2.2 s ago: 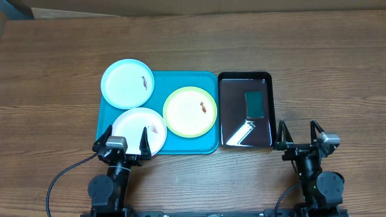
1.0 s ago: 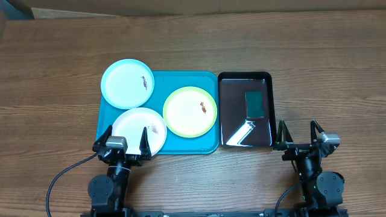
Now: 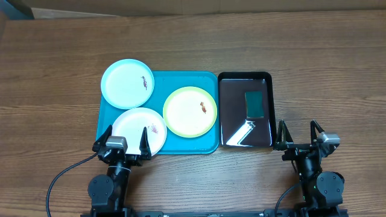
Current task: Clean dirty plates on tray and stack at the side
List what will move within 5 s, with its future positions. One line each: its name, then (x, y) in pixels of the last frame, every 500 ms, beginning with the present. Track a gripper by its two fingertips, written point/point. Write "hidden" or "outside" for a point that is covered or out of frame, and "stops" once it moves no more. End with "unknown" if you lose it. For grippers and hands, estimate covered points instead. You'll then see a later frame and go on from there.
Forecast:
robot's left gripper: (112, 126)/(144, 128) (112, 126)/(144, 128) (112, 126)/(144, 128) (112, 126)/(144, 128) (112, 126)/(144, 128) (112, 126)/(144, 128) (112, 126)/(144, 128) (113, 125)/(145, 127) (105, 121)/(141, 124) (130, 108)/(143, 106) (158, 115)/(169, 114)

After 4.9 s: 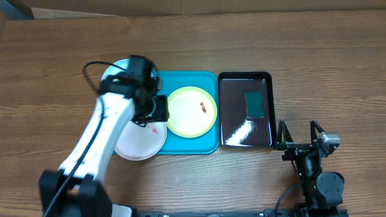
robot's left gripper: (156, 117)/(168, 116) (162, 111)/(169, 110) (162, 111)/(166, 111) (164, 110)/(164, 110) (164, 104)/(165, 104) (162, 104)/(162, 104) stops
robot's right gripper: (282, 121)/(312, 121) (282, 121)/(312, 121) (282, 121)/(312, 121) (282, 121)/(312, 121) (282, 121)/(312, 121) (282, 121)/(312, 121) (276, 125)/(305, 122) (301, 114)/(338, 115) (292, 88)/(330, 93) (270, 93)/(296, 96) (250, 98)/(273, 98)

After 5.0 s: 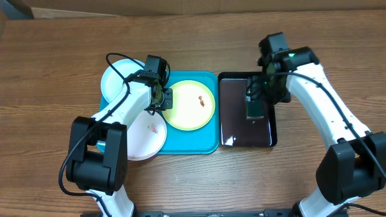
green sponge: (255, 104) (255, 104) (254, 105) (254, 106) (253, 106) (253, 107) (252, 96) hidden hidden hidden hidden
robot's right gripper: (250, 98)/(273, 98) (247, 104)/(267, 104) (246, 106)/(264, 106) (245, 106)/(261, 106) (247, 108)/(260, 108) (252, 111)/(254, 111) (253, 99)/(253, 99) (258, 89)/(258, 89) (255, 80)/(255, 80) (255, 78)/(255, 78) (251, 81)/(251, 81)

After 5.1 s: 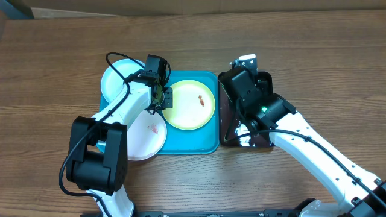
green sponge: hidden hidden hidden (235, 64) (208, 85) (200, 96) (199, 97) (200, 95) (201, 94) (200, 96) (192, 101)
robot's right gripper: (247, 85)/(247, 85) (245, 96)/(245, 96) (244, 95)/(244, 95) (233, 71)/(235, 71) (208, 90)/(208, 90) (205, 99)/(205, 99) (205, 98)/(205, 98) (205, 98)/(205, 98) (205, 98)/(205, 98) (205, 99)/(205, 99) (199, 103)/(199, 103)

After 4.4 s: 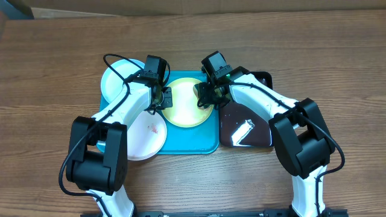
yellow plate: (188, 102) (187, 103) (186, 103) (187, 103) (187, 103) (187, 102) (187, 102) (187, 102) (187, 104) (185, 88) (199, 75)
green sponge: (201, 95) (193, 100) (185, 105) (209, 106) (233, 107) (257, 108) stops
robot's left gripper: (161, 103)/(161, 103) (161, 103)/(161, 103) (160, 103)/(160, 103) (161, 103)/(161, 103) (161, 103)/(161, 103) (161, 103)/(161, 103) (159, 104)/(163, 103) (159, 105)/(163, 105) (161, 106)/(161, 106) (156, 88)/(156, 88) (168, 70)/(168, 70)
robot's right gripper: (205, 99)/(205, 99) (201, 101)/(201, 101) (188, 108)/(188, 108) (238, 97)/(238, 97) (256, 106)/(256, 106) (256, 109)/(259, 109) (247, 98)/(271, 98) (274, 82)/(302, 89) stops

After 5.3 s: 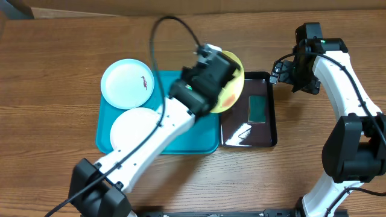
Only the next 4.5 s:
yellow plate: (220, 82) (227, 82) (235, 82) (232, 82) (183, 74) (86, 70) (59, 95) (68, 104) stops
robot's left gripper: (193, 73)/(193, 73) (212, 79)/(212, 79) (215, 76)/(215, 76) (216, 81)/(216, 81) (163, 70)/(163, 70) (59, 90)/(59, 89) (42, 123)/(42, 122) (50, 125)/(52, 119) (70, 111)/(79, 93) (106, 128)/(124, 118)

